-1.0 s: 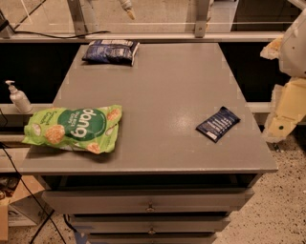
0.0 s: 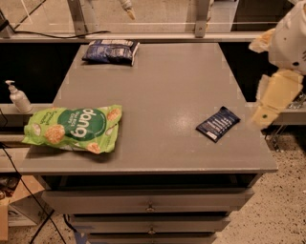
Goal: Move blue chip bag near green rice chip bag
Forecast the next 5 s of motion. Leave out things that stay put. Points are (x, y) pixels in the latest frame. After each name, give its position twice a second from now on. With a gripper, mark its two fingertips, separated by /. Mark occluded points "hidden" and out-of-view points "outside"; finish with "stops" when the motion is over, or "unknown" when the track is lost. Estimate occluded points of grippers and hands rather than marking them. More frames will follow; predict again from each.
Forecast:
robot gripper: (252, 128)/(249, 120) (236, 109)/(232, 102) (220, 90)/(216, 83) (197, 85)/(194, 79) (175, 80)/(172, 74) (151, 73)/(149, 67) (140, 69)/(139, 63) (132, 67)/(131, 62) (116, 66)/(115, 61) (108, 65)/(108, 59) (104, 64)/(104, 58)

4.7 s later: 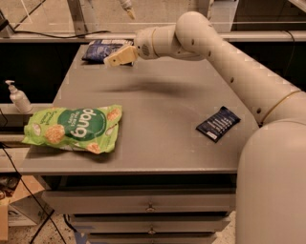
blue chip bag: (111, 52) (111, 52) (111, 52) (111, 52) (106, 52) (104, 52) (102, 55) (100, 59) (99, 71) (99, 83) (99, 89)
robot gripper: (106, 64)/(106, 59) (103, 63)/(104, 58) (101, 62)/(102, 57) (103, 63)/(105, 58) (110, 61)/(114, 54) (116, 57)/(120, 51) (117, 54)/(121, 48) (117, 51)/(120, 44) (116, 62)/(120, 54) (116, 78)/(119, 68) (114, 89)/(117, 80)

